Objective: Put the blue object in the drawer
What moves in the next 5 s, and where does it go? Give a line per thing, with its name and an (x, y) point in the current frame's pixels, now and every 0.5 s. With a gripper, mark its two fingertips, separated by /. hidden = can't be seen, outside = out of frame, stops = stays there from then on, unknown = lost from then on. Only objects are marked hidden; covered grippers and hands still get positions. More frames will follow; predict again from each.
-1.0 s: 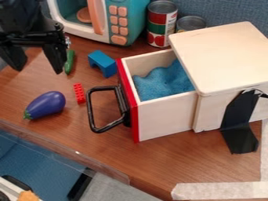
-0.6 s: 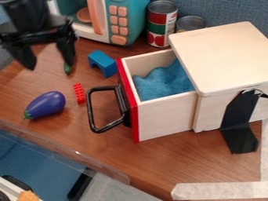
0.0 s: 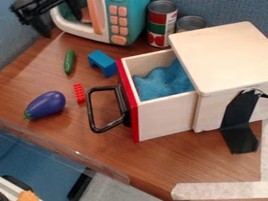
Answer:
blue arch block: (103, 63) (103, 63) (103, 63) (103, 63) (102, 63) (101, 63) (102, 63) (102, 64) (106, 54) (114, 30) (132, 19)
black robot gripper: (48, 37)/(80, 20) (59, 29)/(81, 11) (77, 40)/(95, 23) (81, 51)/(100, 35) (83, 62)/(100, 46) (85, 67)/(99, 49) (88, 69)/(100, 53) (92, 71)/(102, 56) (96, 62)/(106, 48) (101, 40)/(113, 23) (118, 29)/(133, 10)

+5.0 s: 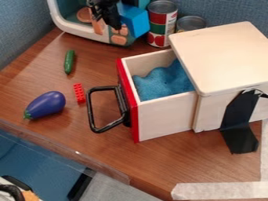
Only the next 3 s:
blue arch block: (132, 19) (146, 47) (147, 65) (152, 68) (150, 73) (146, 80) (144, 84)
wooden drawer with red front: (157, 95) (157, 95) (157, 95) (157, 95) (154, 96) (151, 97) (149, 98)
black robot gripper: (118, 29)/(133, 10) (131, 55)/(149, 36) (133, 72)/(152, 53) (138, 75)/(157, 56) (126, 70)/(148, 51) (110, 64)/(136, 44) (100, 60)/(128, 40)

